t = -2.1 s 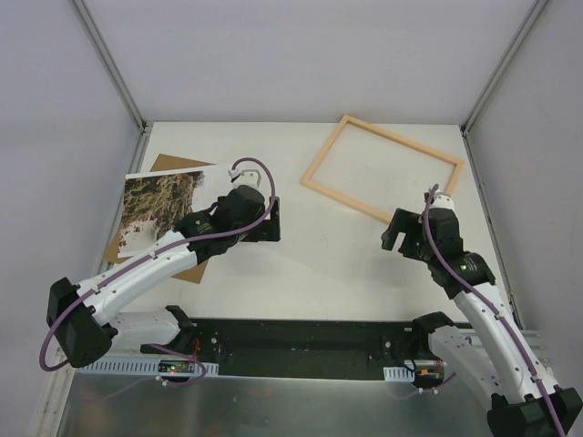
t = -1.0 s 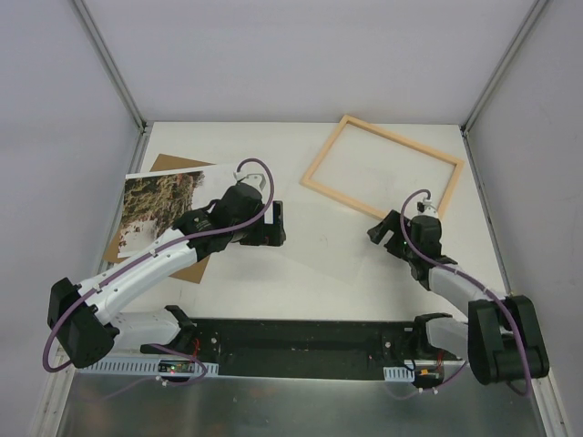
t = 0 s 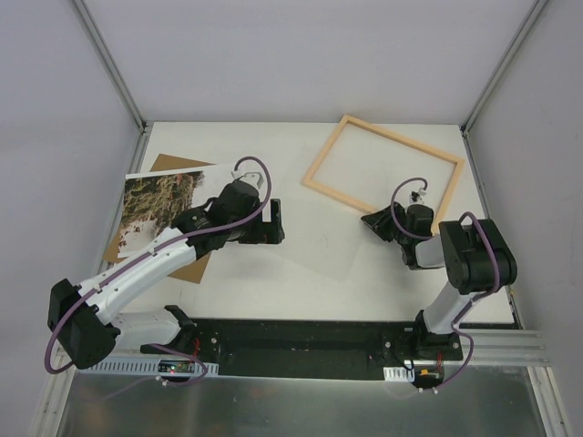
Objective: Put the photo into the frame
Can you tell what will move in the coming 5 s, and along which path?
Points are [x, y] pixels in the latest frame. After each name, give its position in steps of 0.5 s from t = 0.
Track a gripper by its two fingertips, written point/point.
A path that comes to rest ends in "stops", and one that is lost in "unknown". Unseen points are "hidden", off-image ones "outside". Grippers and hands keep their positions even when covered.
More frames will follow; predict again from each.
clear plastic sheet: [319, 230] [333, 197] [355, 176] [345, 171] [333, 157] [330, 148] [328, 144] [320, 151] [299, 159] [259, 169] [239, 180]
robot's left gripper: [251, 232]/[283, 234] [247, 193]/[278, 187] [259, 158]/[279, 150] [277, 148]/[283, 143] [283, 146]/[282, 139] [280, 143]/[277, 138] [279, 145]/[277, 141] [275, 142]/[275, 142] [273, 144]/[273, 144] [241, 139]/[242, 138] [218, 148]/[219, 147]
robot's right gripper: [363, 216]/[365, 219] [376, 184]/[376, 184] [390, 162]/[390, 162] [384, 161]/[384, 161] [379, 143]/[379, 143] [383, 129]/[383, 129] [385, 122]/[385, 122] [383, 125]/[383, 125] [385, 131]/[400, 144] [376, 175]/[405, 180] [345, 213]/[368, 203]

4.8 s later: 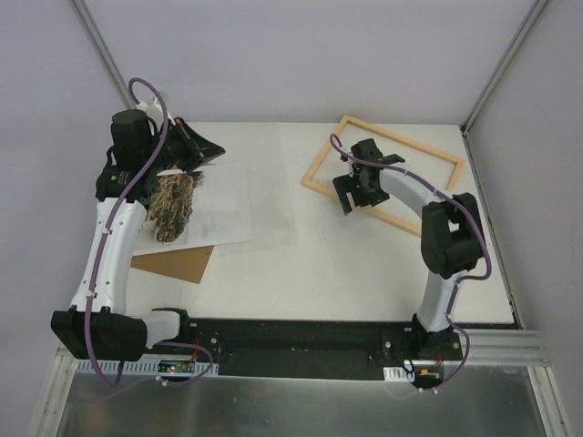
wooden picture frame: [385, 175] [385, 175] [383, 176] [372, 183] [364, 188] [365, 189] [369, 196] [379, 222] [377, 220] [374, 217] [362, 195]
clear plastic sheet: [240, 178] [236, 182] [235, 184] [231, 184] [225, 184] [222, 184] [219, 183] [218, 182] [217, 183] [215, 183] [209, 183]
robot's left gripper: [223, 148]/[224, 147] [217, 153]/[218, 152] [216, 153]/[217, 153] [212, 153]/[212, 152] [202, 151]/[203, 151] [201, 151]/[202, 151] [199, 150]/[200, 149] [196, 148]/[197, 148] [196, 149]/[197, 148] [195, 149]/[195, 148] [188, 151]/[189, 151]
robot's right gripper: [347, 212]/[372, 204] [345, 209]/[367, 197] [343, 212]/[362, 202] [326, 221]/[343, 214] [308, 218]/[331, 211] [320, 228]/[341, 214] [333, 233]/[345, 226] [324, 225]/[330, 224] [316, 225]/[334, 222] [320, 244]/[334, 240] [318, 222]/[323, 221]

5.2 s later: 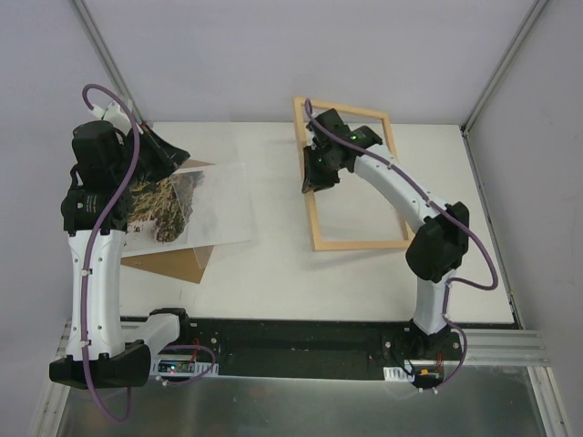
wooden picture frame: [353, 176] [318, 167] [293, 166] [295, 176] [307, 184] [314, 186] [318, 188] [325, 189] [346, 195] [368, 206] [356, 204]
clear plastic sheet: [206, 183] [210, 181] [219, 181] [239, 182] [263, 184] [285, 188] [299, 191] [306, 193] [306, 193] [297, 190] [271, 184]
robot's left gripper: [187, 152]/[187, 151] [195, 146]/[196, 145] [204, 140]/[205, 140] [231, 149]/[232, 148] [265, 153]/[267, 153] [292, 163]/[293, 163] [304, 171]/[305, 171] [312, 175]/[313, 175] [313, 175]/[314, 176] [304, 168]/[305, 168] [266, 145]/[268, 145]
robot's right gripper: [307, 191]/[312, 190] [294, 148]/[297, 151] [276, 143]/[277, 147] [287, 160]/[288, 164] [299, 166]/[300, 170] [312, 170]/[312, 175] [317, 170]/[319, 178] [321, 170]/[327, 180] [340, 176]/[353, 186] [378, 210]/[393, 213] [394, 220]/[402, 221]

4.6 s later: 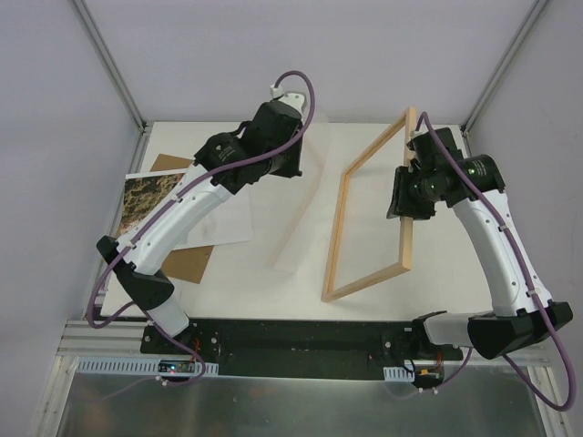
wooden picture frame: [371, 208] [350, 203] [330, 198] [321, 202] [320, 208] [322, 209] [320, 213] [318, 218] [319, 221] stops
clear plastic sheet: [293, 188] [263, 182] [233, 176] [234, 176] [245, 176] [252, 173] [252, 173] [262, 178] [277, 186] [293, 193] [314, 204]
robot's left gripper: [296, 162]/[297, 162] [254, 141]/[255, 141] [229, 136]/[230, 136] [228, 138]/[229, 138] [242, 140]/[244, 141] [245, 134]/[246, 134] [248, 134]/[249, 134] [250, 144]/[251, 144] [257, 151]/[259, 150] [272, 162]/[273, 161] [286, 172]/[287, 172]
robot's right gripper: [391, 216]/[401, 217] [387, 218]/[394, 220] [359, 203]/[364, 205] [358, 211]/[369, 218] [371, 223]/[390, 230] [371, 225]/[382, 226] [373, 227]/[376, 227] [370, 235]/[373, 234] [370, 224]/[394, 225] [393, 212]/[396, 214] [388, 219]/[390, 219]

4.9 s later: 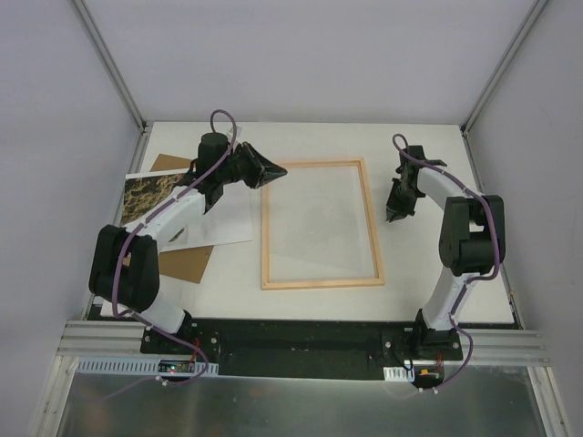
clear plastic sheet: [313, 203] [318, 211] [320, 213] [321, 215] stops
robot's left gripper: [285, 169]/[286, 169] [288, 178]/[288, 177] [290, 179]/[290, 179] [297, 182]/[297, 182] [301, 183]/[302, 182] stops
robot's right gripper: [389, 219]/[390, 220] [386, 223]/[386, 223] [381, 226]/[381, 226] stops

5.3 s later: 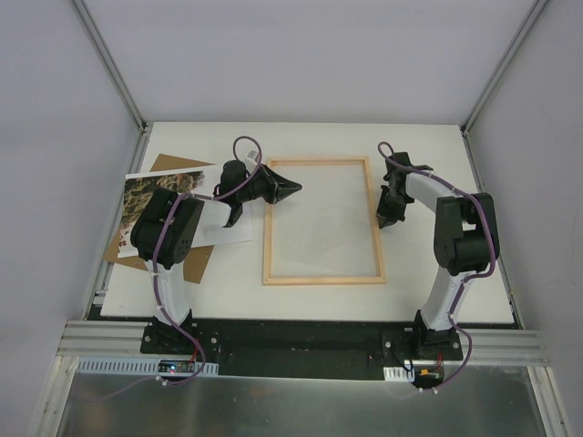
robot's left gripper: [301, 185]/[301, 184] [301, 188]/[301, 187] [302, 186]/[302, 186] [302, 192]/[302, 192] [301, 193]/[302, 192] [301, 195]/[301, 194] [300, 196]/[300, 196] [299, 197]/[299, 196] [299, 197]/[299, 197] [297, 201]/[299, 198] [295, 205]/[299, 201]

